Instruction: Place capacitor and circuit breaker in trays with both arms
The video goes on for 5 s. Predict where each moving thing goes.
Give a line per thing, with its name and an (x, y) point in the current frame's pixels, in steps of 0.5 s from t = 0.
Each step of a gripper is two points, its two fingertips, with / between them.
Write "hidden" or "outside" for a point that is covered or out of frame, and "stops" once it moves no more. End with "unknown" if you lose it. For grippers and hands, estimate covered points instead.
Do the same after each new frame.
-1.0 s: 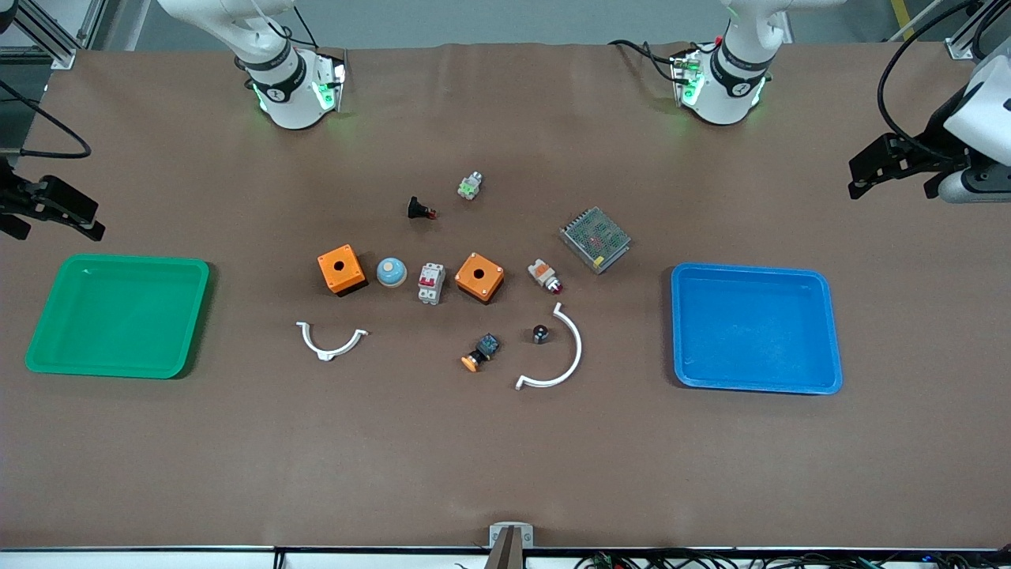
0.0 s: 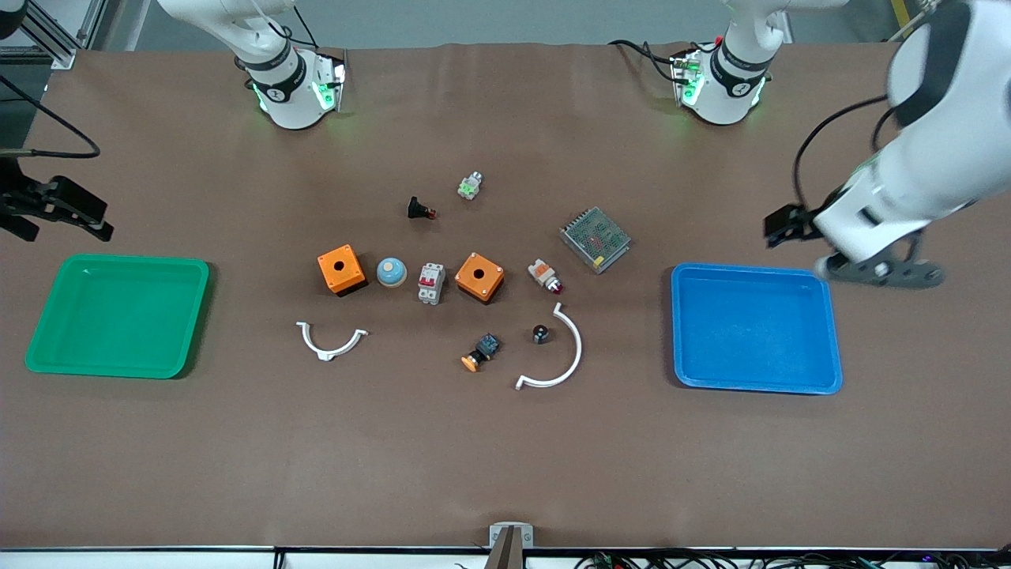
small black capacitor: (540, 333) (540, 333) (540, 333) hidden hidden hidden hidden hidden (630, 343) (750, 362) (751, 347)
white and red circuit breaker: (431, 283) (431, 283) (431, 283) (431, 283) (431, 283) (431, 283) (431, 283) (431, 283) (430, 281) (412, 272) (318, 264)
robot's left gripper: (774, 241)/(836, 246) (657, 302)/(710, 302) (566, 328)/(607, 324) (530, 339)/(564, 335) (522, 336)/(555, 333) (523, 333)/(553, 330) (527, 333)/(550, 331) (538, 336)/(553, 334) (643, 351)/(660, 345) (756, 364)/(771, 357) (751, 342)/(765, 336)
robot's right gripper: (39, 235)/(108, 235) (181, 231)/(246, 218) (342, 262)/(393, 252) (402, 281)/(445, 275) (401, 280)/(443, 278) (402, 282)/(444, 282) (404, 282)/(445, 282) (410, 283)/(442, 282) (419, 284)/(436, 284) (405, 268)/(423, 268) (304, 264)/(326, 266)

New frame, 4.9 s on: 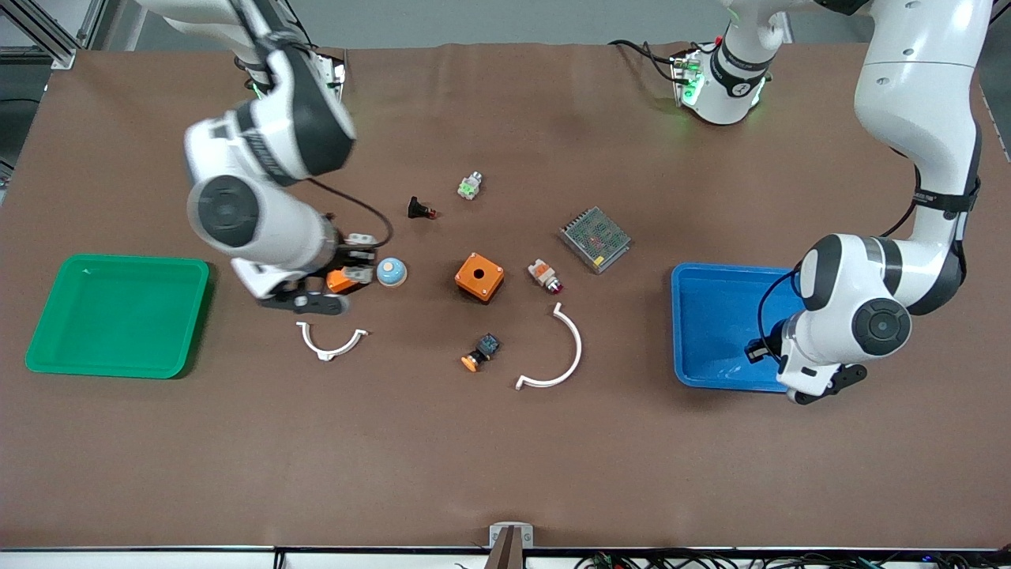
white and red circuit breaker: (360, 258) (218, 278) (134, 294) (83, 306) (97, 318) (114, 328) stops
robot's left gripper: (753, 348)/(767, 342) (746, 337)/(760, 331) (740, 339)/(764, 328) (753, 350)/(794, 331) (805, 323)/(857, 301) (860, 253)/(929, 243) (872, 217)/(942, 210) (870, 212)/(939, 205) (867, 202)/(937, 197) (858, 196)/(928, 193) (836, 193)/(904, 193)
robot's right gripper: (341, 260)/(362, 263) (189, 282)/(212, 283) (69, 299)/(92, 300) (56, 307)/(77, 309) (71, 320)/(91, 320) (93, 331)/(112, 331) (48, 319)/(95, 319) (49, 272)/(105, 272) (55, 256)/(116, 255) (24, 256)/(89, 255) (9, 256)/(77, 256)

